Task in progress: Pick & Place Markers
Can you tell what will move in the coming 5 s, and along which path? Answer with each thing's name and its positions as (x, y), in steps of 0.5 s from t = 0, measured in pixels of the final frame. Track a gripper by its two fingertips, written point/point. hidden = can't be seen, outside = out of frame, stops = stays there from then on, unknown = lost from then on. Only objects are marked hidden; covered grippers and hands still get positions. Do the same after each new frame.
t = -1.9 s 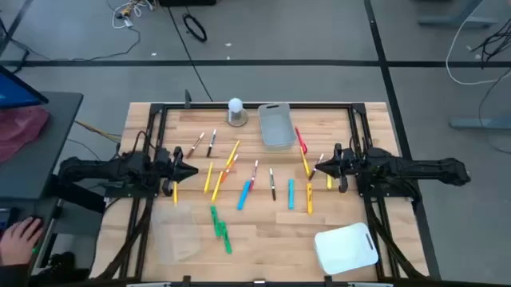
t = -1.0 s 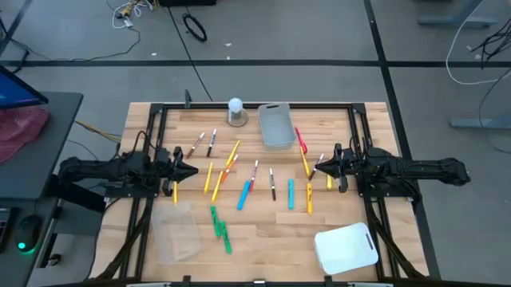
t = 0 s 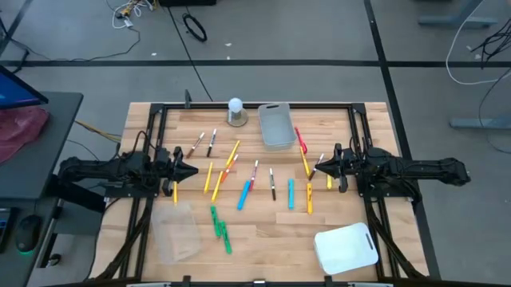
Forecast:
teal highlighter: (291, 194) (291, 194) (291, 194) (291, 194) (291, 194) (291, 194) (291, 194) hidden (292, 191) (293, 190) (323, 228)
robot's right gripper: (315, 167)/(315, 166) (315, 167)/(315, 166) (328, 156)/(328, 155) (306, 183)/(305, 182) (288, 190)/(290, 184) (289, 193)/(297, 183) (288, 193)/(296, 186) (289, 193)/(295, 187) (290, 190)/(292, 189) (288, 188)/(290, 186) (316, 232)/(315, 228)

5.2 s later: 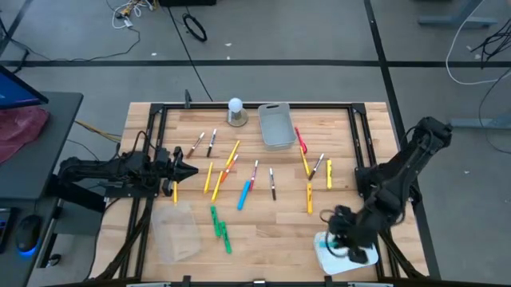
robot's left gripper: (199, 170)/(198, 172) (199, 170)/(198, 172) (199, 170)/(198, 172) (199, 170)/(198, 172) (198, 170)/(198, 171) (196, 157)/(195, 158) (214, 163)/(215, 163) (211, 166)/(215, 170) (208, 172)/(217, 176) (205, 178)/(211, 180) (206, 177)/(207, 178)
robot's right gripper: (336, 247)/(335, 244) (342, 249)/(341, 246) (341, 250)/(339, 243) (337, 251)/(337, 244) (284, 213)/(284, 208) (264, 173)/(266, 169) (260, 174)/(262, 169) (263, 193)/(263, 188) (264, 198)/(264, 193) stops

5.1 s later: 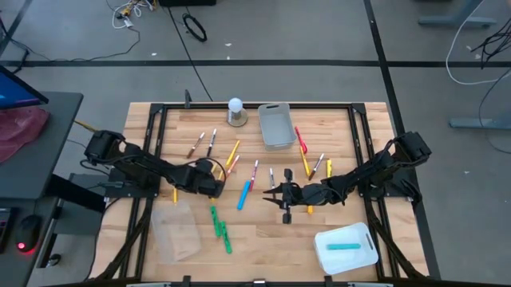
yellow pencil: (209, 179) (216, 184) (211, 196) (192, 214) hidden hidden (186, 226) stops
robot's left gripper: (206, 177)/(208, 177) (216, 175)/(217, 176) (206, 199)/(207, 200) (186, 219)/(189, 220) (173, 232)/(176, 233) (175, 230)/(178, 231) (170, 222)/(179, 224) (191, 204)/(198, 208) (221, 175)/(227, 180) (246, 178)/(250, 184) (243, 183)/(244, 185)
robot's right gripper: (263, 198)/(264, 193) (263, 198)/(263, 193) (263, 198)/(263, 193) (263, 198)/(263, 193) (263, 198)/(263, 193) (263, 198)/(263, 193) (263, 198)/(263, 193) (263, 198)/(264, 193) (284, 183)/(285, 178) (278, 194)/(282, 184) (266, 187)/(272, 177)

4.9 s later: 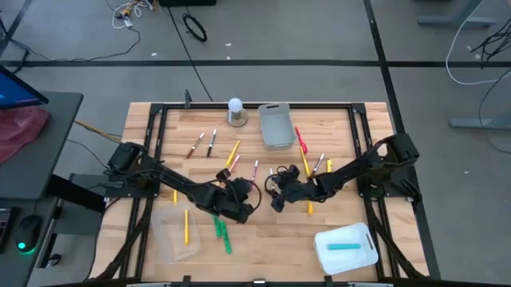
black and white marker: (272, 184) (272, 184) (275, 183) (278, 183) hidden (275, 127) (274, 127) (275, 127) (277, 129) stops
robot's right gripper: (266, 189)/(272, 179) (268, 183)/(275, 175) (275, 182)/(277, 180) (276, 183)/(277, 182) (283, 164)/(283, 163) (277, 127)/(278, 127) (271, 124)/(272, 123) (274, 127)/(275, 127) (271, 127)/(277, 123) (268, 147)/(271, 140) (281, 192)/(282, 185)

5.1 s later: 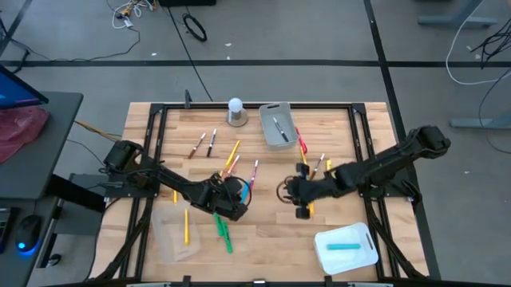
blue highlighter: (244, 195) (244, 195) (243, 194) (246, 193) (264, 193) (272, 194) (273, 194) (285, 194) hidden hidden hidden
red and white marker: (253, 175) (253, 175) (263, 174) (277, 172) (293, 166) (300, 161) stops
robot's left gripper: (237, 189)/(241, 195) (238, 200)/(245, 208) (236, 201)/(239, 204) (235, 197)/(237, 199) (258, 197)/(259, 200) (262, 197)/(264, 201) (262, 195)/(264, 202) (259, 194)/(263, 208) stops
robot's right gripper: (284, 196)/(285, 188) (288, 195)/(289, 187) (287, 195)/(288, 188) (286, 196)/(287, 188) (280, 199)/(280, 188) (274, 201)/(273, 188) (274, 197)/(274, 193) (284, 194)/(284, 191) (323, 222)/(322, 219) (344, 237)/(344, 234) (341, 245)/(340, 239)

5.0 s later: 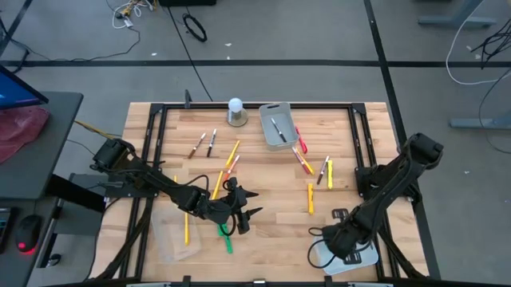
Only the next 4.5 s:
robot's right gripper: (341, 245)/(340, 239) (341, 246)/(339, 238) (328, 242)/(326, 236) (306, 193)/(308, 187) (311, 170)/(316, 164) (311, 168)/(315, 163) (311, 170)/(314, 165) (316, 168)/(317, 167) (315, 162)/(315, 161) (309, 167)/(312, 163)

